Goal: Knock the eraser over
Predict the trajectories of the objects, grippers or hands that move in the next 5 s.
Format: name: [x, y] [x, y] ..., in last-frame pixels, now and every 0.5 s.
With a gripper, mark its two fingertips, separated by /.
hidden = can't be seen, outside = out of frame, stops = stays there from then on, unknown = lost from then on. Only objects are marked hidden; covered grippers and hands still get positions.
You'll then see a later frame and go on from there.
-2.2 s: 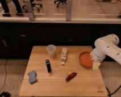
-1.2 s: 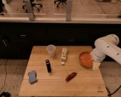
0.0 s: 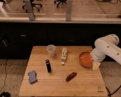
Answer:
white robot gripper with cream fingers: [94, 69]/[91, 57] [94, 69]/[91, 57] [94, 69]/[91, 57] [94, 69]/[91, 57] [94, 69]/[91, 57] [94, 69]/[91, 57] [94, 69]/[91, 57] [94, 69]/[91, 57] [92, 70]/[90, 58] [91, 70]/[88, 58] [88, 71]/[86, 58]

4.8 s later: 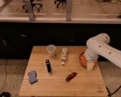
white robot gripper with cream fingers: [89, 70]/[86, 58] [86, 71]/[83, 59] [80, 73]/[77, 60] [75, 74]/[72, 62] [72, 74]/[69, 62] [67, 74]/[65, 62] [64, 73]/[62, 62] [62, 73]/[61, 62] [60, 73]/[58, 62] [59, 73]/[58, 63] [57, 73]/[56, 62]

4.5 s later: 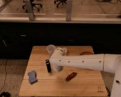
white robot gripper with cream fingers: [59, 73]/[58, 63] [57, 73]/[56, 62] [56, 72]/[54, 62] [55, 72]/[53, 62] [53, 72]/[51, 62] [52, 72]/[51, 63] [52, 72]/[50, 63] [51, 72]/[50, 62] [50, 71]/[49, 62] [49, 71]/[48, 62] [48, 72]/[47, 63]

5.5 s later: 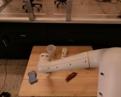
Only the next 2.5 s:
white robot gripper with cream fingers: [48, 72]/[47, 63] [48, 72]/[47, 63] [48, 72]/[47, 63] [48, 72]/[47, 63] [49, 72]/[48, 63] [51, 71]/[50, 63]

